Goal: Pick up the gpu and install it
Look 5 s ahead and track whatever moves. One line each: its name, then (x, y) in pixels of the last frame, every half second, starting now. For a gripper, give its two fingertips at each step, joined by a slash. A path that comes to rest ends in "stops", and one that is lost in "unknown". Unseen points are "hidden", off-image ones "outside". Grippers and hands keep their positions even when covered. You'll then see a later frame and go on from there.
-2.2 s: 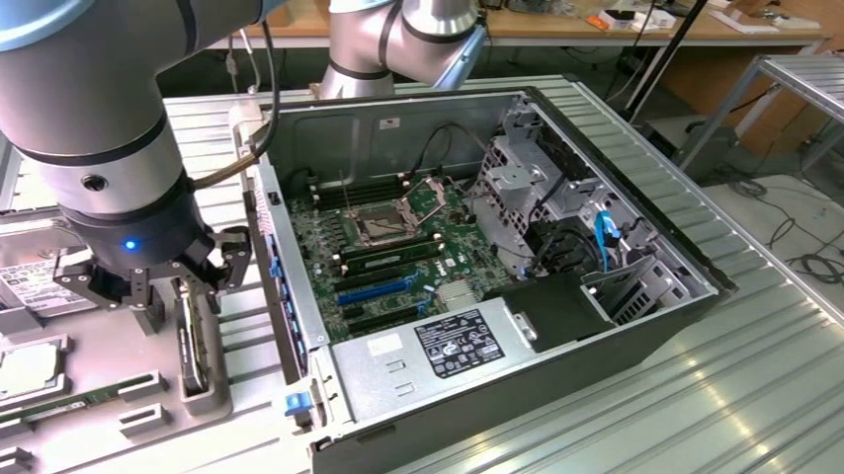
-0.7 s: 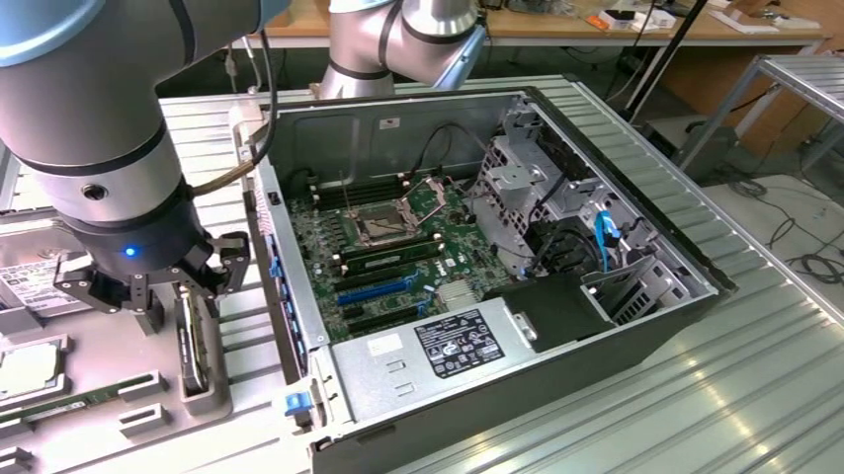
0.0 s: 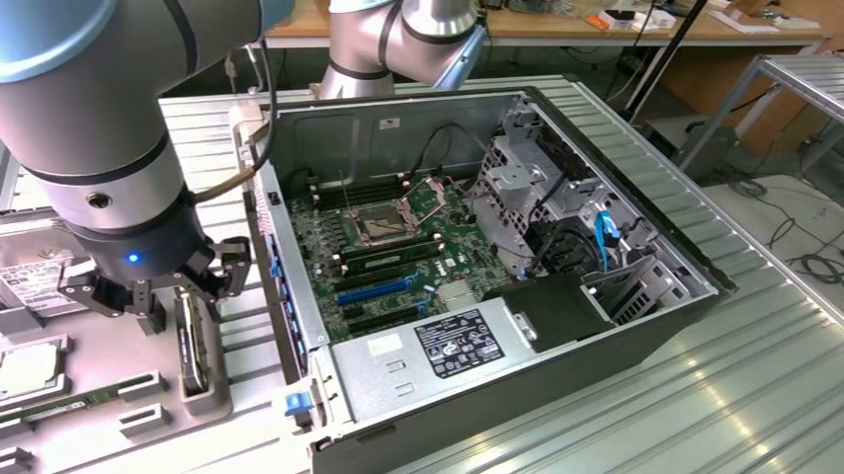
gripper: (214, 313)/(164, 322) (215, 316)/(165, 325) (214, 318)/(164, 327) (210, 322)/(160, 331) (210, 324)/(161, 334) stops

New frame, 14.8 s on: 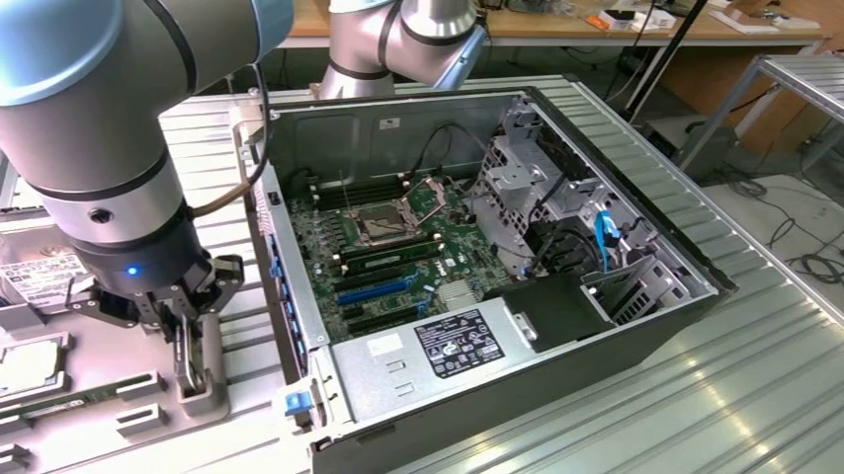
graphics card: (189, 333) (187, 330) (185, 327) (183, 323) (180, 318) (179, 317) (179, 317) (179, 317) (177, 313) (176, 309) (173, 304)
gripper: (198, 329)/(178, 333) (196, 326)/(176, 330) (194, 321)/(174, 325) (192, 317)/(172, 320) (189, 310)/(168, 313) (188, 308)/(168, 312) (188, 308)/(168, 312) (188, 308)/(167, 311) (187, 304)/(166, 308) (185, 300)/(164, 304) (182, 294)/(160, 297)

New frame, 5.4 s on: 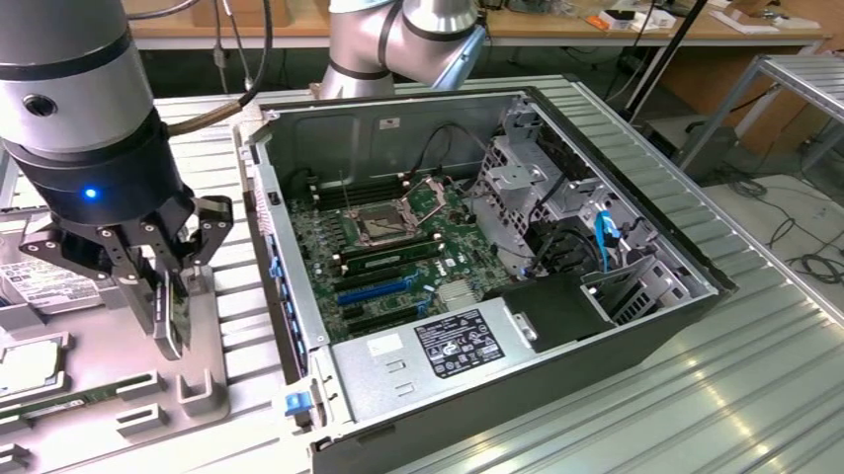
graphics card: (170, 299) (167, 292) (164, 286) (164, 286) (161, 278) (157, 268) (154, 258) (147, 240) (140, 221) (132, 201) (128, 190)
gripper: (180, 288)/(158, 292) (177, 281)/(154, 285) (174, 275)/(151, 278) (174, 274)/(151, 278) (172, 271)/(149, 274) (168, 260)/(143, 264) (164, 250)/(138, 254) (159, 239)/(133, 242) (152, 222)/(124, 225) (143, 201)/(114, 204) (130, 172)/(99, 175)

